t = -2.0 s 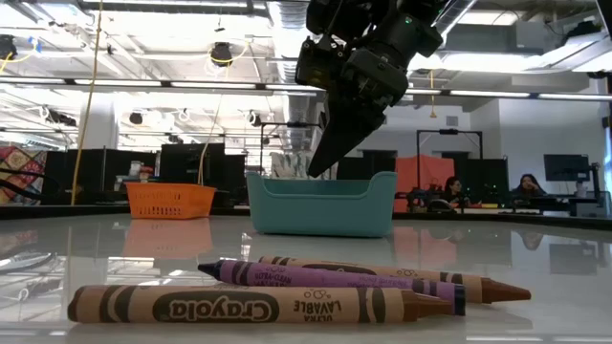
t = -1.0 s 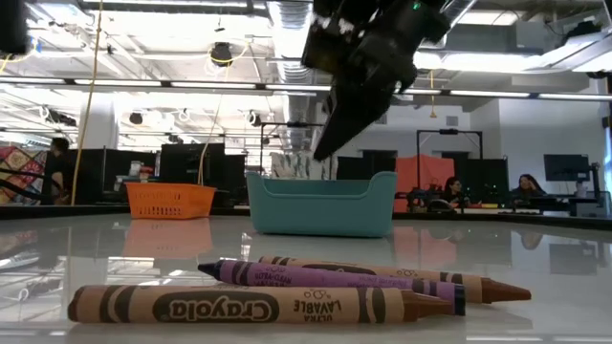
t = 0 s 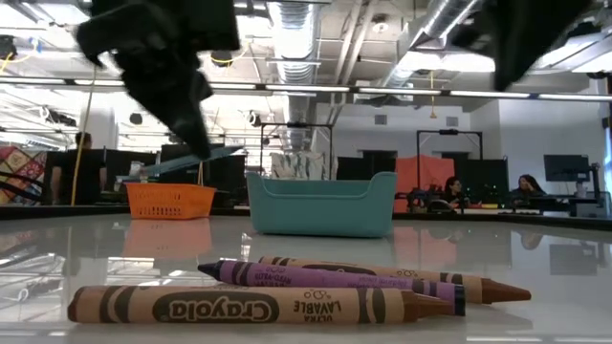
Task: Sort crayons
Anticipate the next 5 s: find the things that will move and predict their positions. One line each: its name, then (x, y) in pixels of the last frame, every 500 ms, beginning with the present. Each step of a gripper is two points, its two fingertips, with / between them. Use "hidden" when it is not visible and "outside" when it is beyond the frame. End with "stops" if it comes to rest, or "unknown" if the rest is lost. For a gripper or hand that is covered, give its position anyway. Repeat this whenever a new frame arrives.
light blue pen: (189, 161) (235, 166) (281, 172) hidden hidden hidden hidden hidden hidden hidden hidden
light brown pencil: hidden hidden hidden hidden hidden hidden hidden hidden hidden (593, 236) (499, 196)
left gripper: (203, 160)/(208, 155) (248, 167)/(253, 162) (292, 174)/(298, 170) (318, 182)/(324, 178) (318, 182)/(324, 178) (318, 182)/(324, 177) (318, 182)/(324, 177) (318, 181)/(324, 176) (313, 170)/(319, 166) (303, 152)/(310, 149) (297, 105)/(303, 102)
right gripper: (501, 91)/(495, 86) outside outside outside outside outside outside outside outside (587, 237)/(581, 233) (475, 187)/(470, 184)

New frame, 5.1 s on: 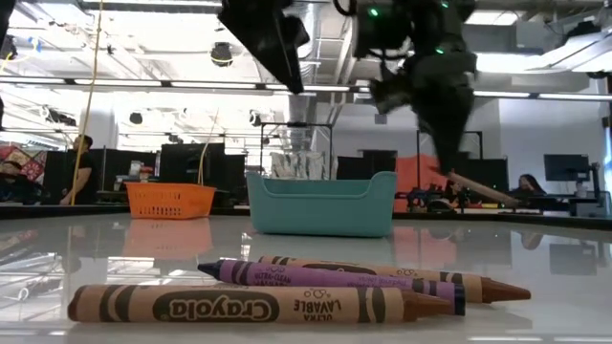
light brown pencil: (475, 186) (364, 160) (317, 128) (300, 152) hidden hidden hidden hidden hidden hidden hidden
dark brown pencil: hidden hidden hidden hidden hidden hidden hidden hidden hidden (11, 183) (93, 142)
left gripper: (295, 94)/(302, 91) (187, 50)/(223, 66) (0, 65)/(46, 72) outside outside outside outside outside outside outside (157, 116)/(163, 111)
right gripper: (447, 175)/(443, 172) (354, 146)/(348, 142) (315, 123)/(310, 118) (301, 147)/(295, 143) (308, 170)/(303, 166) (314, 177)/(305, 172) (319, 181)/(307, 174) (315, 176)/(303, 169) (310, 171)/(299, 163) (308, 135)/(299, 124) (330, 107)/(323, 92)

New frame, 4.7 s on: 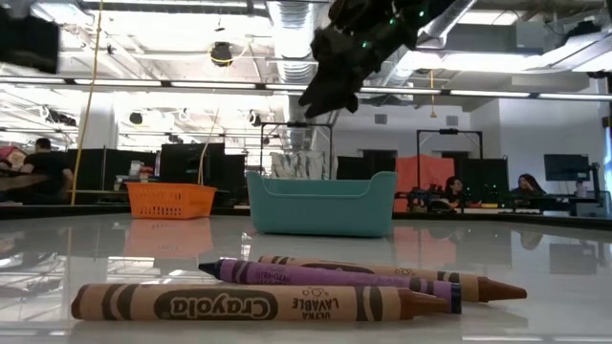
dark brown pencil: (11, 183) (147, 116) (251, 105) (296, 119) (322, 152) (314, 170) hidden hidden hidden hidden hidden
left gripper: outside (157, 116)/(163, 111) (258, 103)/(264, 97) (301, 118)/(306, 112) (324, 150)/(329, 145) (316, 167)/(321, 163) (302, 181)/(311, 177) (335, 157)/(344, 147) (373, 105)/(381, 90) (399, 64)/(406, 44) (399, 59)/(406, 37)
right gripper: (308, 118)/(299, 104) (344, 100)/(338, 84) (399, 62)/(386, 32) outside outside outside outside outside outside outside outside

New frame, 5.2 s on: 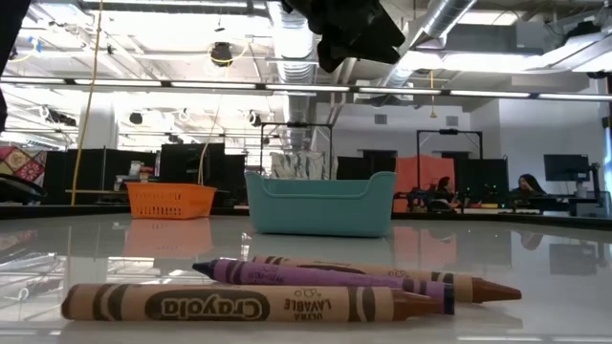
purple crayon: hidden (598, 162) (461, 135) (370, 141) (337, 137) (316, 115) hidden hidden hidden hidden hidden
left gripper: (397, 62)/(404, 40) (360, 56)/(369, 44) (318, 48)/(327, 21) (297, 70)/(312, 44) (285, 90)/(300, 64) (264, 79)/(279, 64) outside outside outside outside outside
right gripper: outside outside (433, 132)/(427, 126) (370, 143)/(365, 138) (338, 140)/(332, 135) (316, 117)/(310, 112) outside outside outside outside outside

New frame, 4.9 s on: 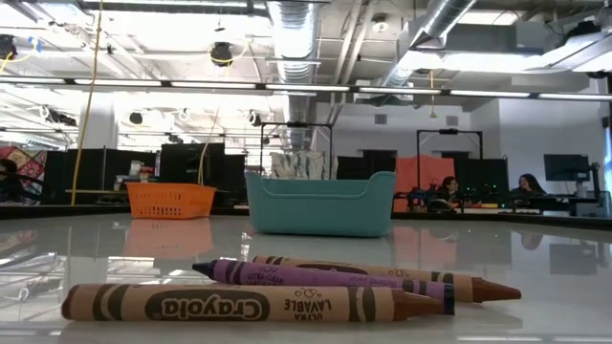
purple crayon: hidden hidden (204, 108) (181, 171) hidden hidden hidden hidden hidden hidden hidden
left gripper: outside outside (209, 94)/(216, 91) (185, 161)/(192, 160) (179, 173)/(189, 172) (172, 186)/(186, 185) (209, 148)/(221, 142) (241, 103)/(249, 92) (255, 68)/(258, 49) outside outside
right gripper: outside (345, 22)/(339, 16) (417, 75)/(412, 71) (511, 58)/(505, 52) outside outside outside outside outside outside outside

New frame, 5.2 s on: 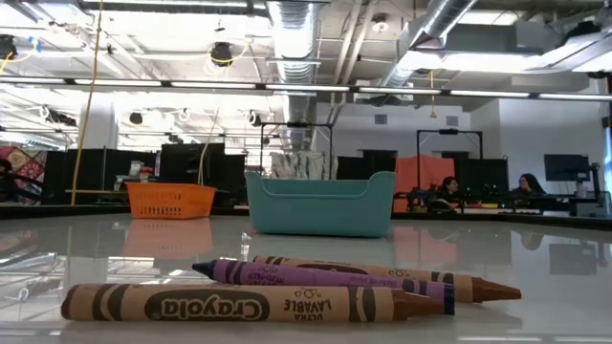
pink crayon: hidden hidden hidden hidden (244, 96) (198, 148) hidden hidden hidden hidden hidden
left gripper: outside outside outside outside (249, 82)/(254, 79) (203, 140)/(210, 137) (179, 180)/(187, 179) (171, 181)/(186, 179) (185, 108)/(194, 97) (175, 87)/(187, 72) (159, 138)/(192, 131)
right gripper: outside outside outside outside (429, 32)/(435, 10) (463, 79)/(459, 69) (488, 104)/(481, 96) (496, 108)/(488, 99) (485, 137)/(474, 123) (457, 200)/(440, 179) (465, 259)/(442, 230)

